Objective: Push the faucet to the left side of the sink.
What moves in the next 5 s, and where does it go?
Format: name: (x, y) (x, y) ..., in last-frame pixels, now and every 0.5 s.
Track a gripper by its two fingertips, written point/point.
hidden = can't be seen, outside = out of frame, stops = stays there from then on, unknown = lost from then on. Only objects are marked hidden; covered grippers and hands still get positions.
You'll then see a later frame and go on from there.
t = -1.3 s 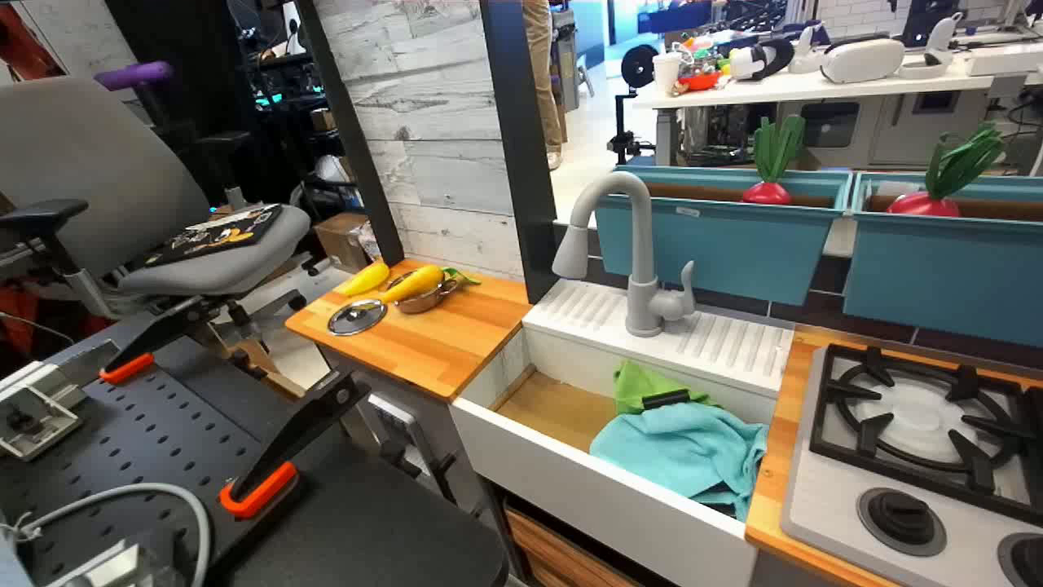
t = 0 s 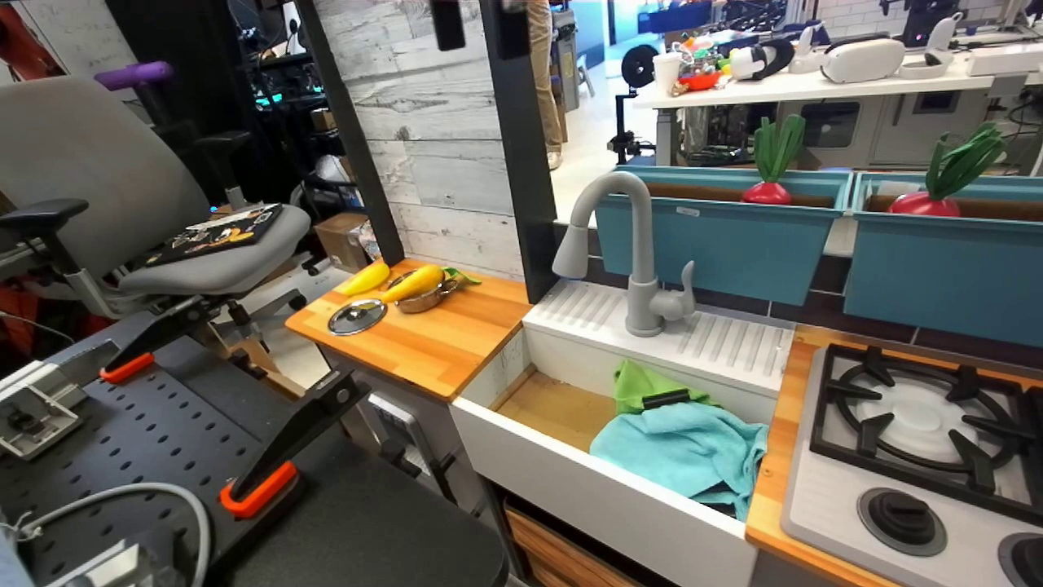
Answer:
gripper: (517, 63)/(459, 56) (621, 175)/(560, 140) (610, 238)/(556, 199) (586, 259)/(540, 224) (593, 246)/(564, 225) (609, 241)/(564, 211) (583, 240)/(575, 235) (573, 235)/(570, 232) (565, 223)/(562, 220) (571, 206)/(568, 202) (571, 207)/(552, 183)

